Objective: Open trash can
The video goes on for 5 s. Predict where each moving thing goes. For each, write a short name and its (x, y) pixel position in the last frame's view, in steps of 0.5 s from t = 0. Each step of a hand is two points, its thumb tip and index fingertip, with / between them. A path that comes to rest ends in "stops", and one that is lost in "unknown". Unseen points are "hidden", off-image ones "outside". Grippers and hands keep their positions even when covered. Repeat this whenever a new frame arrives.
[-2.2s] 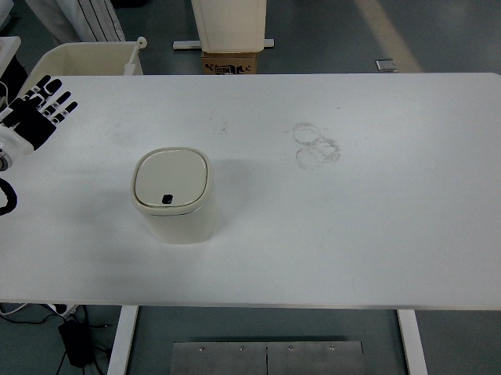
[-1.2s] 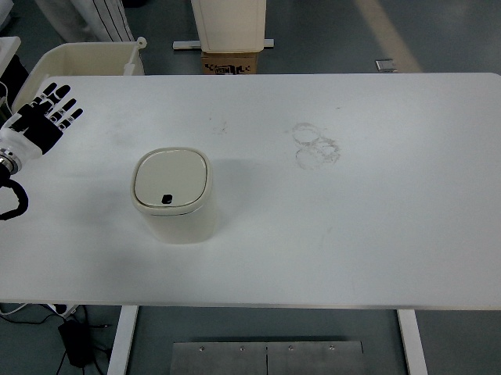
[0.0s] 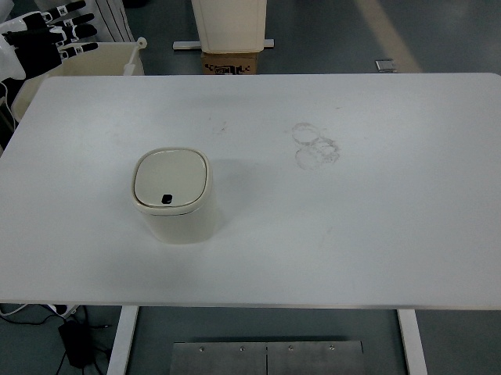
left robot hand: (95, 30)/(84, 4) (135, 50)/(146, 1) (130, 80)/(149, 24) (172, 100)/(201, 42) (163, 127)/(202, 70) (151, 155)/(194, 98) (149, 179)/(197, 123) (145, 197)/(194, 142) (153, 206)/(204, 150) (147, 218)/(202, 159) (135, 230)/(191, 169)

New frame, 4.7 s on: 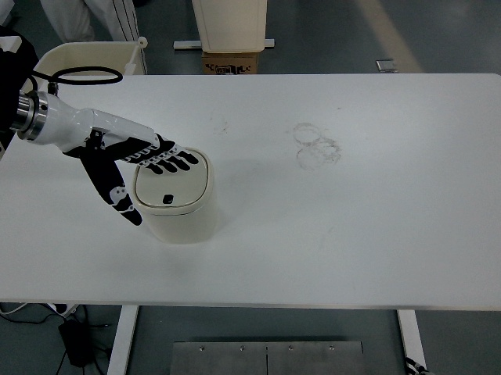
left robot hand: (139, 223)/(196, 162) (132, 234)/(188, 174) (135, 237)/(188, 179) (142, 238)/(194, 182) (146, 234)/(198, 178) (155, 229)/(207, 174) (159, 230)/(210, 176) (159, 232)/(210, 178) (160, 217)/(210, 163) (162, 196)/(210, 142) (167, 159)/(212, 103)

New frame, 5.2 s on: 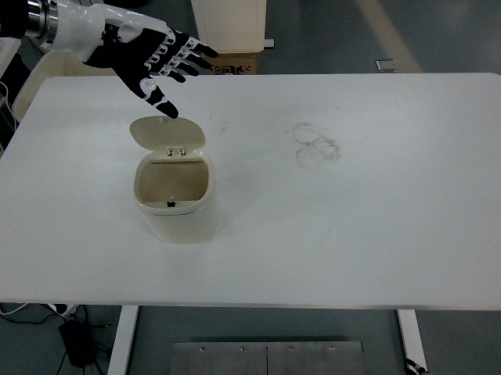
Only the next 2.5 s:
left robot hand: (175, 116)/(216, 55) (144, 18)/(155, 2) outside outside (32, 48)/(21, 38) (10, 96)/(2, 85)
right robot hand: (407, 371)/(407, 360) (409, 373)/(409, 364) (409, 373)/(409, 364) (409, 373)/(409, 365) (412, 373)/(412, 368) (414, 373)/(413, 370)

